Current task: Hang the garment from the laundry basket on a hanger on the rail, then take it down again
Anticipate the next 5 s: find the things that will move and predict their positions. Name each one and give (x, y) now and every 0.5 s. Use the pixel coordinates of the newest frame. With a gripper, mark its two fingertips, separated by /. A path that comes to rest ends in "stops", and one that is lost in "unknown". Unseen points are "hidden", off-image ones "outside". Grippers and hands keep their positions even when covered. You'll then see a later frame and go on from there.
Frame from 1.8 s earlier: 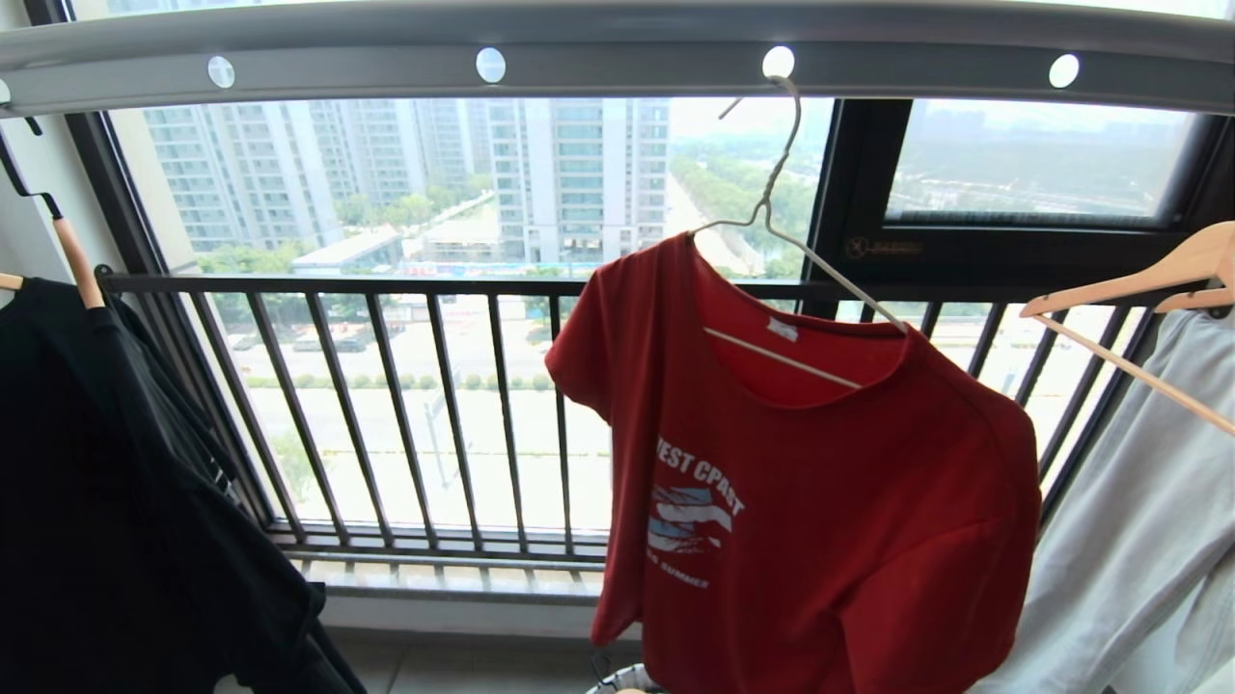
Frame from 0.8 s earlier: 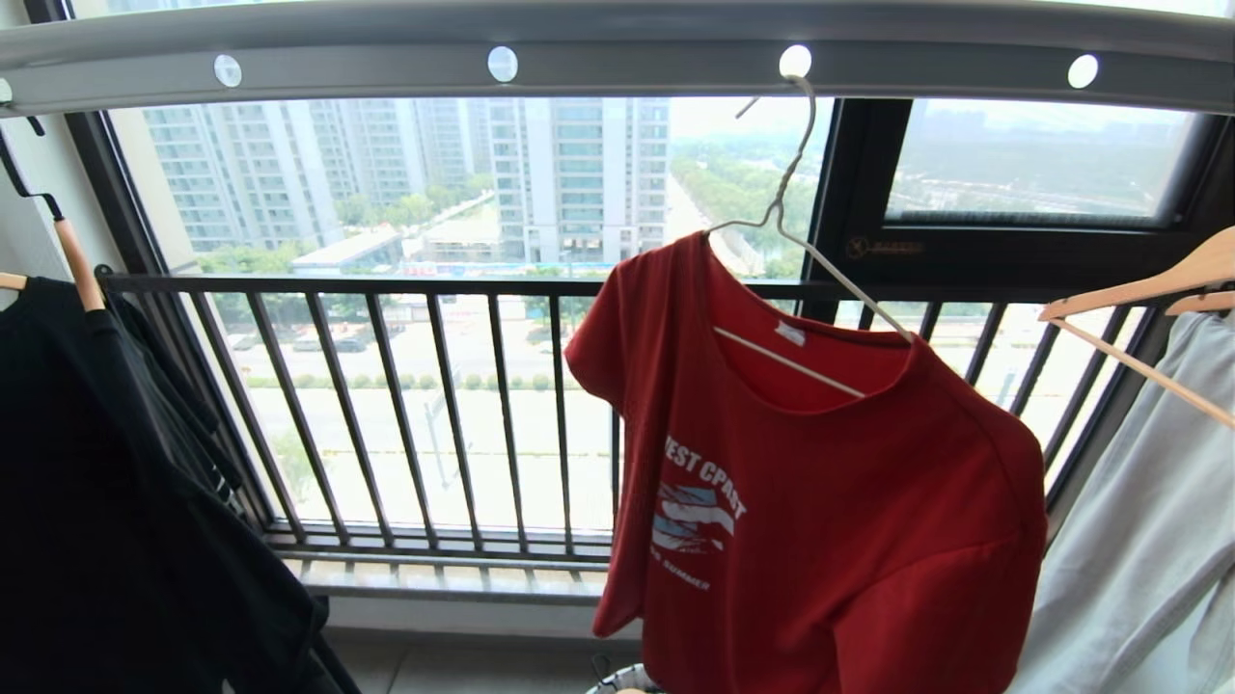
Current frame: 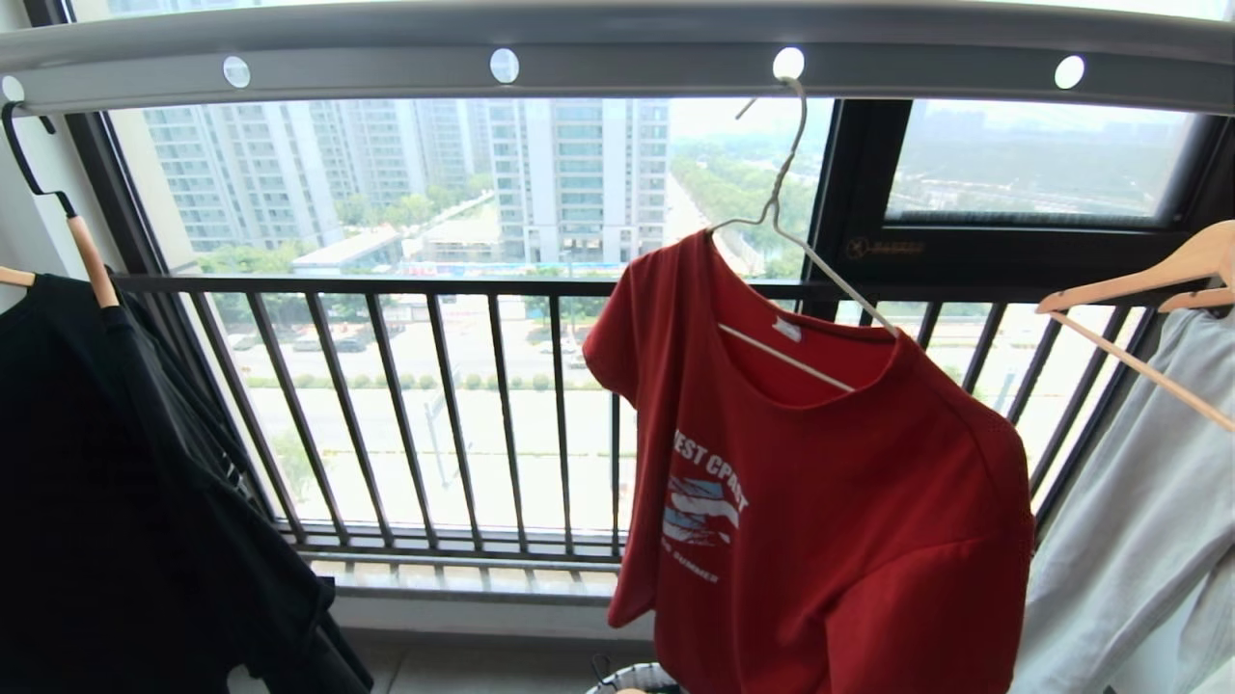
red t-shirt: (814, 494) (797, 492) (798, 493) (808, 494) (807, 494) (801, 494) (793, 494) (784, 494) (777, 492) (791, 490) (818, 482)
white wire hanger: (803, 289) (792, 291) (793, 294) (799, 297) (801, 297) (795, 297) (789, 297) (783, 297) (780, 295) (796, 289) (824, 272)
robot's right gripper: outside outside outside outside (1196, 316)/(1198, 317) (961, 256)/(1017, 259) (809, 246)/(903, 239) (731, 265)/(838, 244) (719, 260)/(830, 228) (757, 243)/(822, 223) (791, 224)/(797, 222)

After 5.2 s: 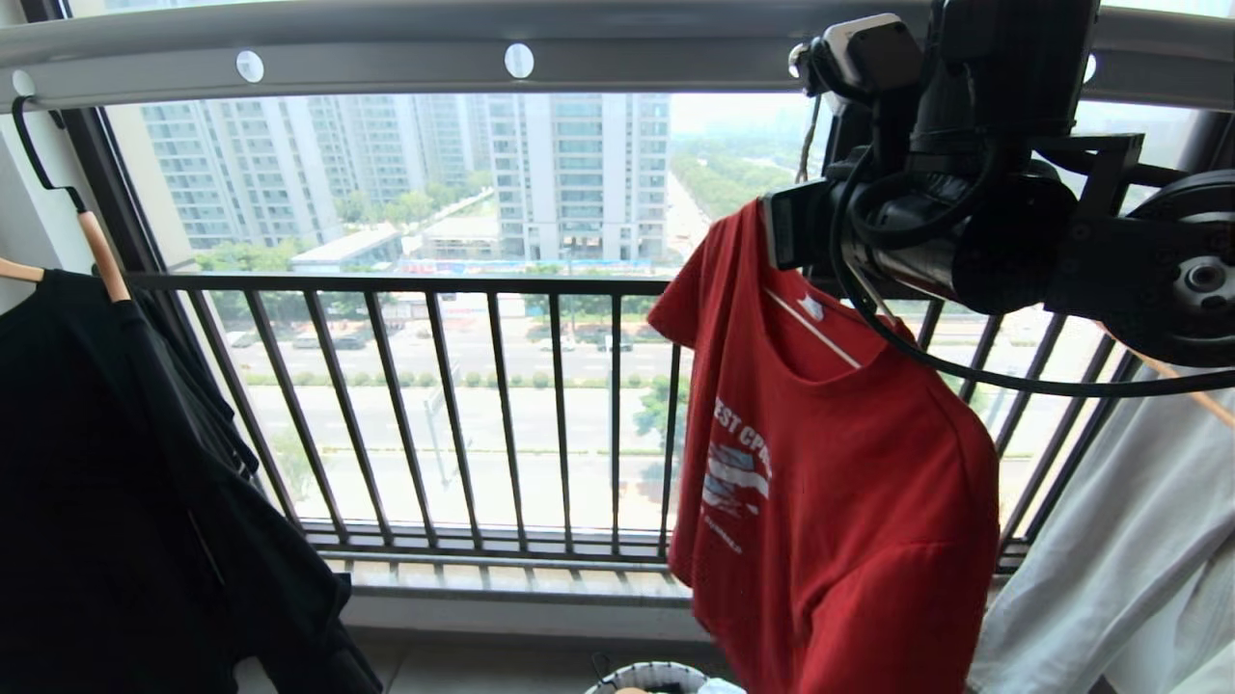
red t-shirt: (830, 478) (868, 468) (906, 457) (939, 452) (891, 532) (843, 611) (824, 631) (820, 632) (816, 635) (810, 619) (810, 599)
white wire hanger: (836, 262) (880, 242) (924, 223) (961, 212) (903, 330) (845, 449) (816, 482) (809, 487) (809, 488) (799, 471) (796, 449)
robot's left gripper: outside outside outside outside outside outside outside outside outside (102, 546)/(105, 547) (500, 452)/(502, 453)
robot's right gripper: (793, 204)/(798, 202) (807, 209)/(813, 208) (842, 160)/(848, 159) (920, 138)/(927, 137) (853, 375)/(857, 371) (787, 397)/(790, 392) (756, 419)/(759, 415) (753, 419)/(756, 416) (754, 418)/(757, 414) (747, 400)/(750, 397) (745, 374)/(748, 371)

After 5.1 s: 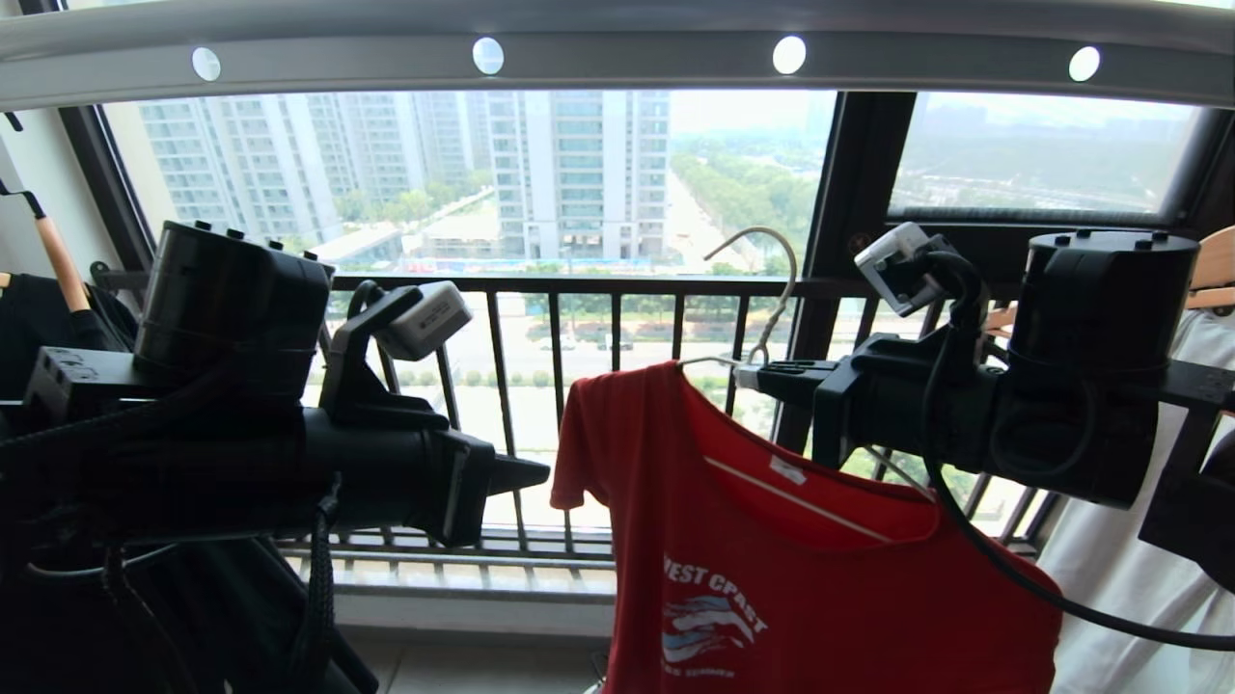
red t-shirt: (810, 594) (792, 608) (784, 609) (783, 612) (783, 613) (782, 612) (780, 609) (761, 604) (731, 593) (737, 590) (721, 574)
white wire hanger: (795, 443) (770, 467) (763, 465) (761, 468) (760, 468) (761, 467) (762, 464) (758, 461) (749, 456) (749, 455) (741, 444)
robot's left gripper: (544, 465)/(547, 467) (582, 478)/(626, 493) (564, 453)/(649, 473) (573, 446)/(672, 464) (549, 432)/(651, 448) (538, 418)/(638, 435) (561, 423)/(610, 431) (564, 415)/(568, 415) (515, 383)/(518, 383) (531, 387)/(534, 387) (533, 360)/(535, 359)
robot's right gripper: (743, 376)/(746, 374) (719, 401)/(722, 399) (709, 400)/(712, 398) (704, 405)/(707, 402) (704, 404)/(707, 402) (706, 402)/(709, 399) stops

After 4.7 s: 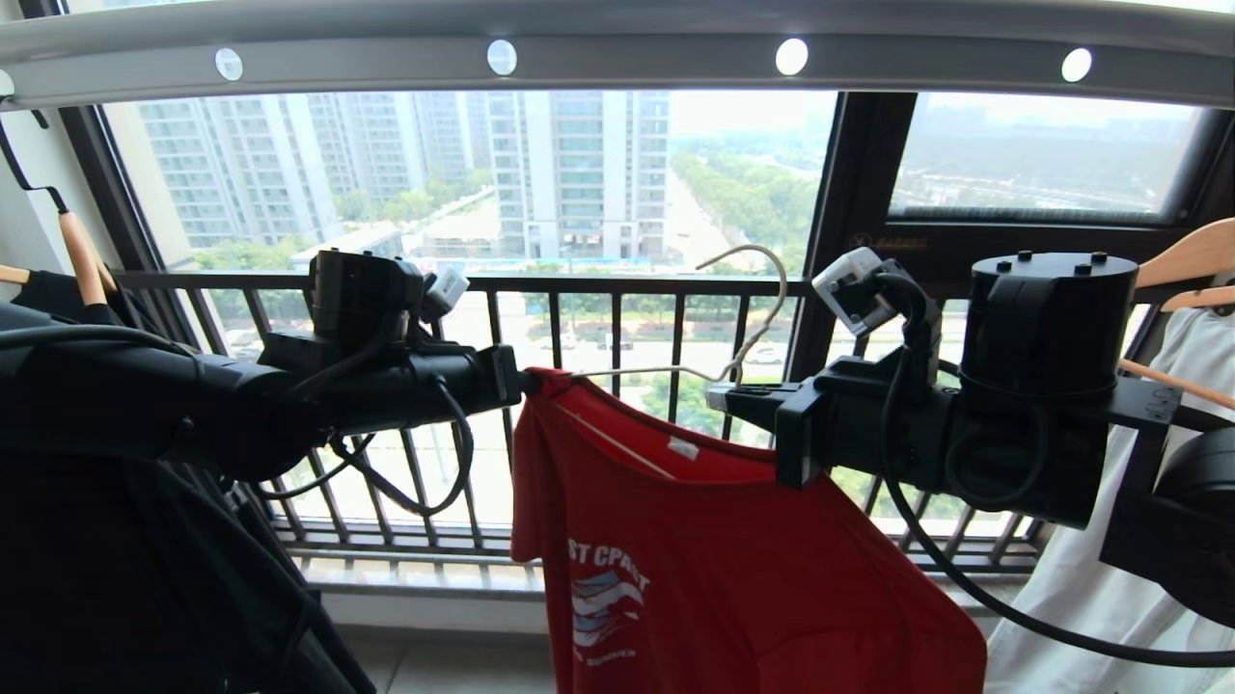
red t-shirt: (733, 586) (715, 567) (698, 554) (691, 576) (684, 598) (665, 617) (625, 628) (628, 633) (624, 638) (617, 642) (625, 654)
white wire hanger: (747, 453) (737, 440) (728, 425) (720, 403) (712, 381) (707, 361) (708, 349) (718, 361) (727, 365) (734, 360) (736, 358)
robot's left gripper: (537, 377)/(539, 377) (519, 362)/(521, 361) (511, 344)/(513, 343) (552, 385)/(554, 384) (581, 417)/(583, 417) (610, 436)/(612, 435) (643, 484)/(645, 484) (627, 494)/(629, 495) (613, 519)/(615, 520) (620, 546)/(622, 547) (616, 552)/(626, 557)
robot's right gripper: (713, 399)/(717, 397) (714, 399)/(717, 397) (716, 397)/(719, 395) (714, 395)/(718, 393) (711, 346)/(715, 345) (707, 330)/(711, 329) (706, 310)/(710, 309) (716, 326)/(720, 325) (728, 318)/(732, 317) stops

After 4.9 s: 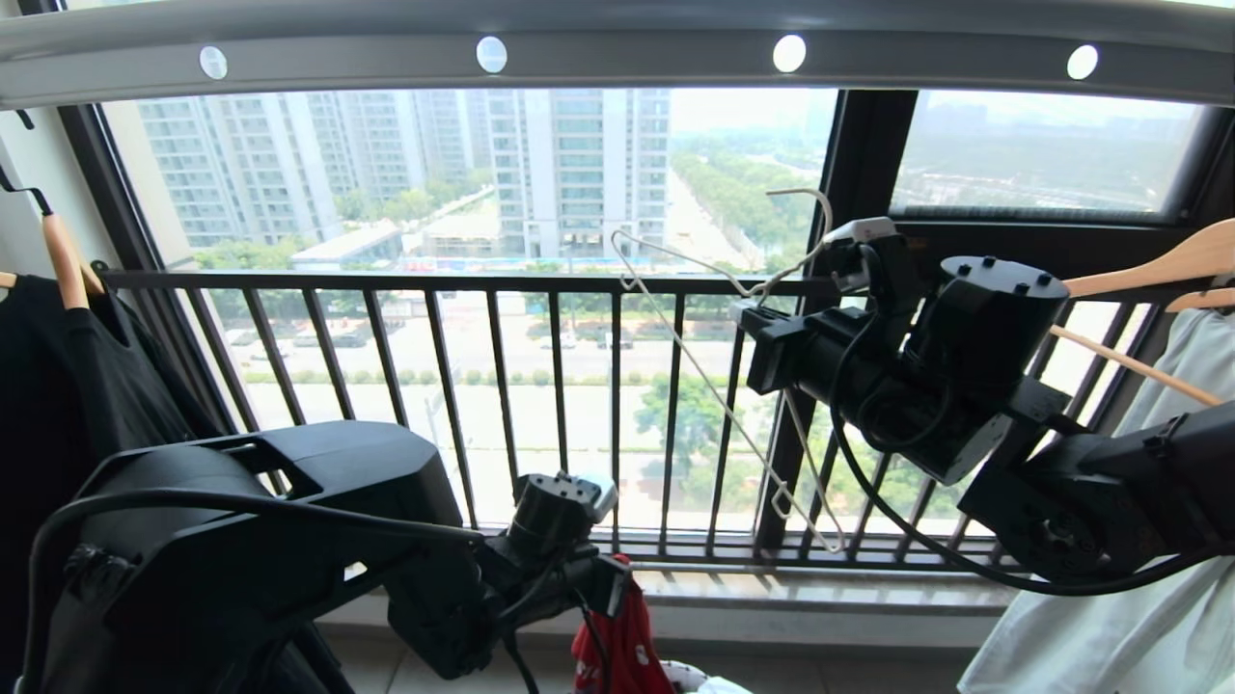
red t-shirt: (621, 646) (635, 675) (641, 688) stops
white wire hanger: (735, 359) (738, 357) (743, 358) (757, 354) (780, 322) (791, 290) (779, 283) (768, 276) (762, 263) (755, 251) (754, 244)
robot's left gripper: (621, 557)/(624, 558) (602, 544)/(641, 562) (600, 532)/(643, 552) (620, 487)/(622, 488) (562, 426)/(565, 427) (546, 388)/(549, 389) (530, 367)/(533, 368) (510, 348)/(514, 349) (503, 337)/(507, 338) (480, 314)/(484, 315) (458, 292)/(463, 293)
robot's right gripper: (734, 313)/(738, 312) (737, 311)/(741, 310) (737, 314)/(741, 313) (748, 323)/(752, 322) (777, 276)/(782, 275) (792, 244)/(796, 243) (777, 235)/(782, 234) (764, 239)/(769, 238) (758, 200)/(764, 199) (743, 210)/(748, 208) (750, 209)/(756, 208)

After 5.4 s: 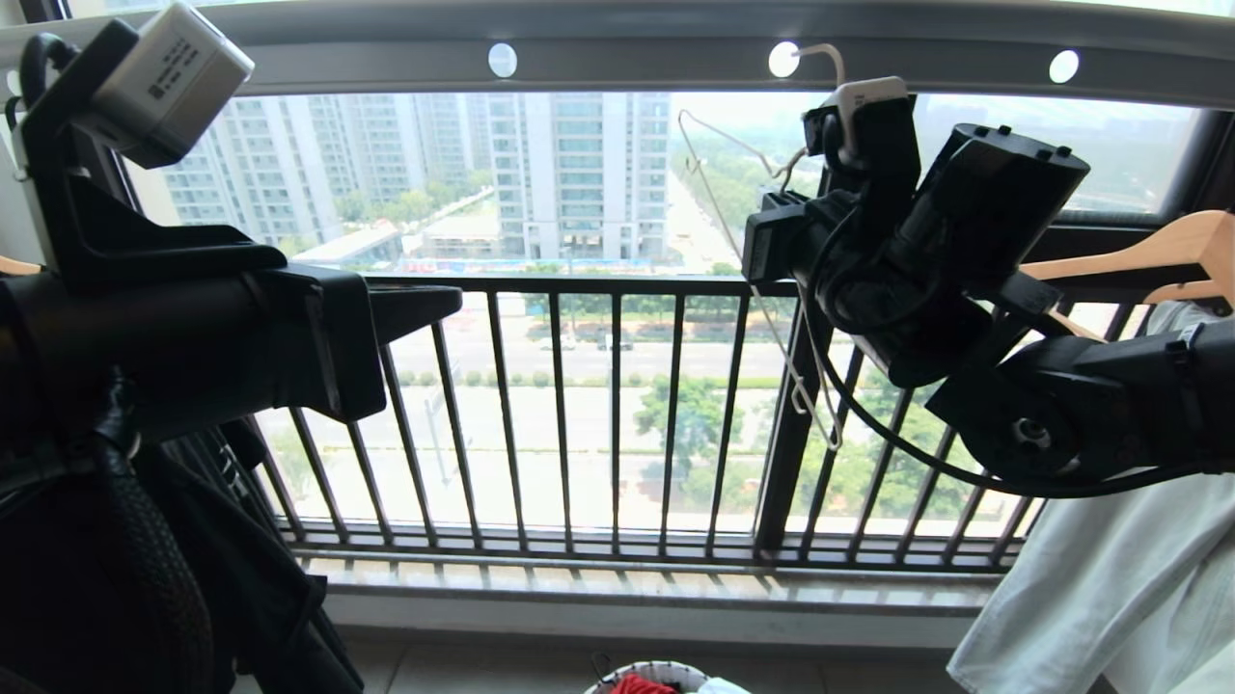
white wire hanger: (770, 243) (759, 251) (768, 269) (802, 289) (822, 284) (771, 271) (797, 276) (822, 280) (813, 290) (779, 298) (776, 297)
robot's left gripper: (453, 288)/(458, 288) (436, 277)/(441, 277) (416, 268)/(420, 268) (420, 278)/(424, 279) (465, 345)/(470, 347) (376, 450)/(380, 452) (63, 579)/(68, 579) outside outside outside outside
robot's right gripper: (760, 198)/(765, 197) (748, 213)/(753, 212) (747, 221)/(766, 215) (746, 233)/(830, 204) (969, 242)/(1044, 212) outside outside outside outside outside outside

